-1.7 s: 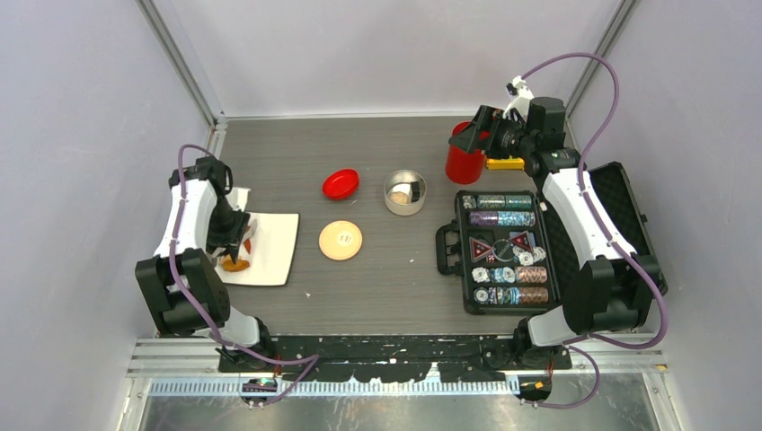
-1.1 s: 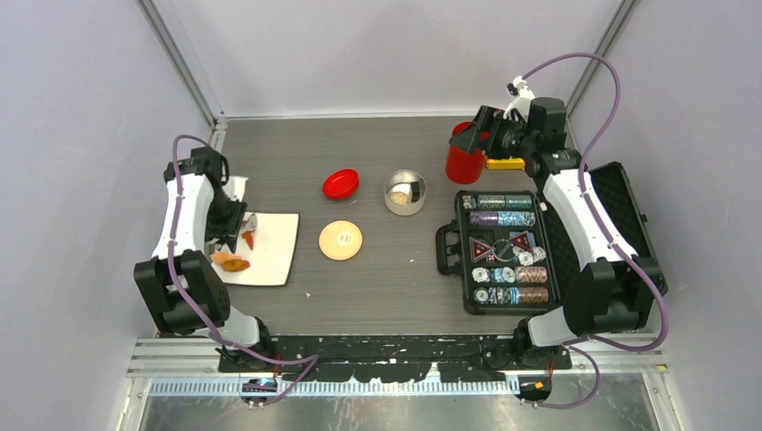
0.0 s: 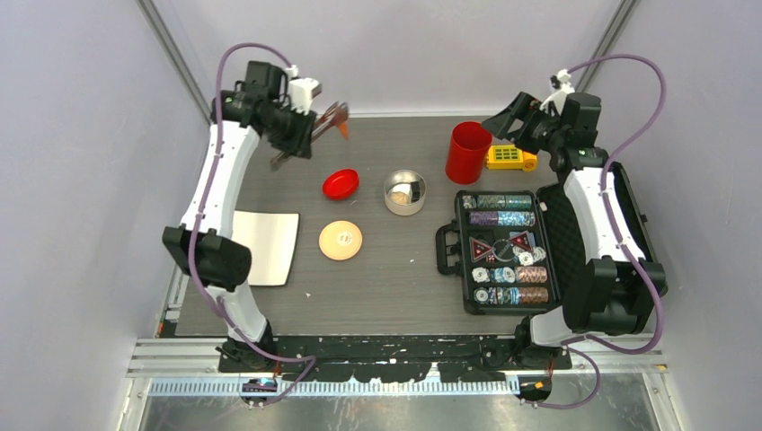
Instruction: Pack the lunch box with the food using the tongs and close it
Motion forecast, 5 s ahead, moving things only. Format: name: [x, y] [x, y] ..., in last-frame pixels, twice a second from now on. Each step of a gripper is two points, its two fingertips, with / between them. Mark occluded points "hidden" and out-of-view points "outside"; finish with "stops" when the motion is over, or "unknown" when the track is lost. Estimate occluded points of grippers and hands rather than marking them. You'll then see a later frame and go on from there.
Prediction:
metal tongs: [311, 133] [387, 111] [425, 116] [437, 130] [443, 141] [430, 133] [359, 130] [263, 171] [233, 240] [218, 253] [209, 259]
small red-orange food piece: [343, 127] [422, 102] [460, 106] [470, 122] [474, 135] hidden hidden hidden hidden hidden hidden
robot's left gripper: [302, 151]/[311, 155] [379, 121]/[387, 126] [415, 128]/[422, 134] [427, 146]/[433, 153] [425, 151]/[434, 163] [422, 142]/[433, 154] [346, 135]/[360, 142] [254, 188]/[272, 191] [212, 258]/[229, 265] [188, 265]/[200, 277] [171, 272]/[180, 282]
robot's right gripper: [483, 124]/[506, 135] [508, 112]/[530, 126] [517, 111]/[538, 127] [518, 110]/[539, 126] [518, 111]/[538, 128] [513, 113]/[533, 129] [473, 125]/[495, 133] [434, 142]/[457, 141] [412, 157]/[434, 152] stops

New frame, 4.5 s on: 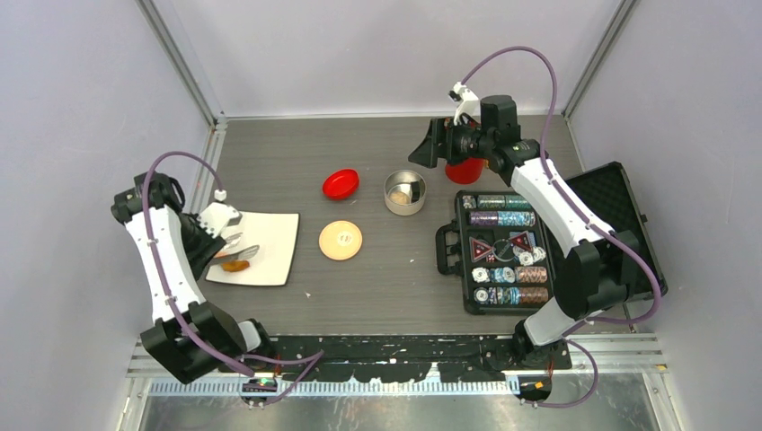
metal tongs: [218, 254] [209, 259] [199, 264] [201, 264] [216, 256] [228, 242] [231, 244] [228, 243] [227, 240] [247, 218] [280, 186]
brown fried food piece: [236, 264] [237, 265] [239, 265] [243, 264] [254, 256] [265, 241] [265, 240] [262, 240] [261, 239] [282, 216] [316, 181]
robot's left gripper: [186, 266]/[198, 277] [171, 271]/[180, 282] [172, 274]/[179, 284] [181, 271]/[186, 280] [200, 261]/[206, 267] [210, 248]/[222, 257] [211, 250]/[222, 261] [205, 246]/[213, 257] [208, 246]/[212, 254] [217, 235]/[223, 242] [266, 194]/[272, 201]
robot's right gripper: [410, 158]/[432, 153] [410, 157]/[432, 152] [414, 155]/[437, 149] [415, 154]/[437, 149] [415, 154]/[437, 148] [415, 154]/[438, 148] [416, 154]/[439, 148] [418, 154]/[440, 148] [418, 154]/[440, 148] [417, 153]/[440, 148] [430, 140]/[454, 136]

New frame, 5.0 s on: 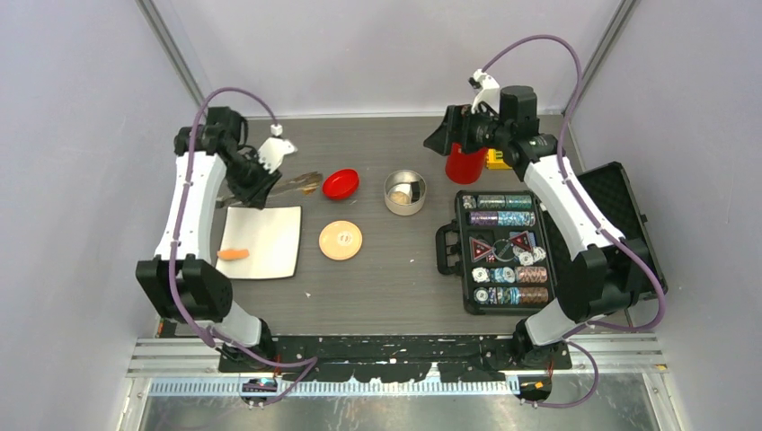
metal tongs: [272, 191] [357, 146] [415, 131] [435, 136] [437, 140] [436, 140] [416, 136] [351, 137] [265, 168] [235, 206] [211, 246]
brown fried food piece: [308, 186] [394, 140] [452, 121] [471, 126] [470, 131] hidden hidden hidden hidden hidden hidden
robot's left gripper: [259, 199]/[264, 206] [344, 156]/[349, 163] [406, 144]/[411, 150] [423, 148]/[428, 154] [423, 152]/[429, 158] [422, 150]/[430, 159] [411, 149]/[420, 158] [341, 142]/[353, 148] [262, 181]/[276, 184] [197, 236]/[213, 240] [186, 266]/[197, 273]
robot's right gripper: [427, 142]/[450, 138] [470, 122]/[495, 126] [518, 111]/[541, 124] [527, 115]/[549, 130] [526, 116]/[548, 131] [526, 116]/[547, 131] [512, 114]/[534, 126] [471, 115]/[494, 120] [437, 132]/[460, 131] [419, 150]/[440, 147] [418, 155]/[439, 152]

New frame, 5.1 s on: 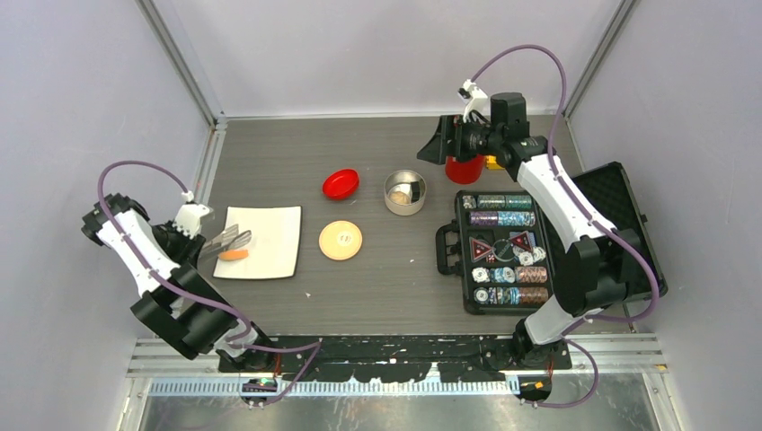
metal tongs: [208, 250] [200, 258] [200, 257] [194, 258] [188, 258] [196, 255] [213, 243] [231, 216] [288, 163] [363, 131] [430, 131]
orange salmon slice: [233, 254] [233, 253] [232, 252] [233, 252] [233, 251] [238, 248] [246, 241] [266, 215] [326, 157] [402, 122] [470, 121]
robot's left gripper: [185, 267]/[196, 275] [177, 268]/[185, 278] [174, 267]/[182, 278] [172, 268]/[179, 279] [171, 266]/[177, 279] [177, 262]/[182, 271] [191, 249]/[194, 256] [209, 240]/[212, 246] [265, 174]/[269, 179] [358, 134]/[363, 138] [417, 143]/[421, 147]
robot's right gripper: [418, 156]/[440, 152] [420, 159]/[442, 154] [422, 160]/[444, 153] [422, 160]/[445, 154] [422, 161]/[445, 155] [422, 161]/[445, 155] [423, 161]/[445, 155] [425, 160]/[448, 154] [442, 144]/[465, 140] [498, 114]/[522, 122] [520, 107]/[545, 120]

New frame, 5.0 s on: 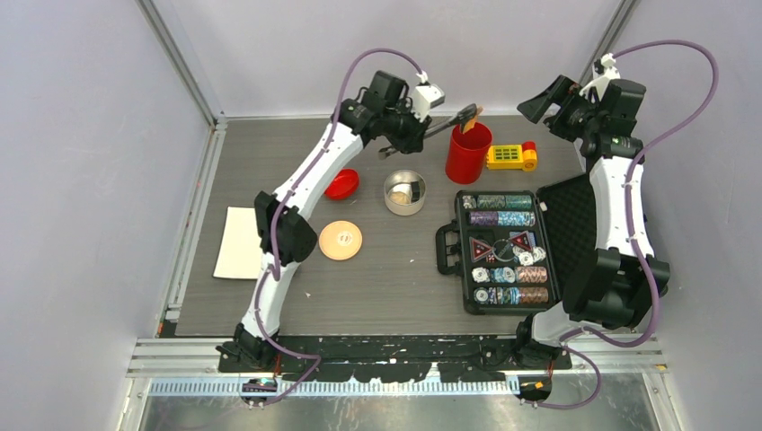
metal tongs: [430, 131] [436, 138] [436, 137] [422, 131] [373, 130] [269, 161] [242, 226] [247, 245] [250, 251] [254, 257] [254, 259]
robot's left gripper: [418, 143]/[422, 148] [426, 151]/[429, 155] [424, 150]/[430, 156] [424, 146]/[430, 152] [362, 137]/[369, 141] [264, 177]/[273, 179] [240, 249]/[250, 251] [240, 263]/[253, 265] [239, 271]/[255, 274] [233, 273]/[260, 278] [224, 257]/[257, 263]
robot's right gripper: [520, 107]/[545, 120] [521, 106]/[546, 119] [521, 105]/[545, 118] [519, 105]/[543, 118] [499, 110]/[523, 120] [459, 127]/[483, 128] [437, 140]/[460, 136] [434, 143]/[458, 137] [435, 145]/[458, 139] [428, 152]/[452, 145] [396, 179]/[416, 167]

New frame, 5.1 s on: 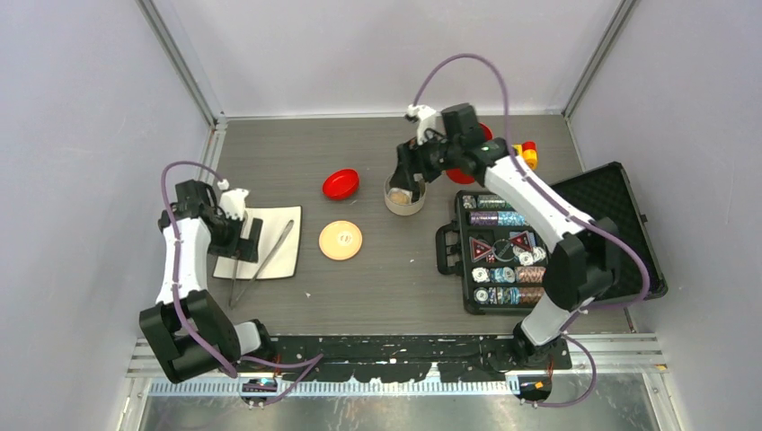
round beige lid: [341, 240] [341, 240] [341, 240] [341, 240] [347, 227] [372, 200] [399, 185] [407, 184] stops
robot's left gripper: [223, 253]/[257, 259] [218, 231]/[254, 235] [216, 230]/[254, 232] [216, 231]/[254, 233] [217, 230]/[255, 232] [230, 216]/[265, 221] [243, 207]/[276, 215] [241, 206]/[275, 214] [240, 205]/[274, 212] [241, 204]/[274, 211] [247, 201]/[280, 210]
robot's right gripper: [391, 184]/[410, 171] [354, 208]/[367, 200] [353, 228]/[361, 223] [354, 230]/[355, 229] [363, 217]/[363, 217] [408, 170]/[408, 170] [427, 172]/[427, 171] [427, 178]/[428, 178] [425, 175]/[426, 175] [420, 176]/[431, 173] [414, 173]/[424, 169]

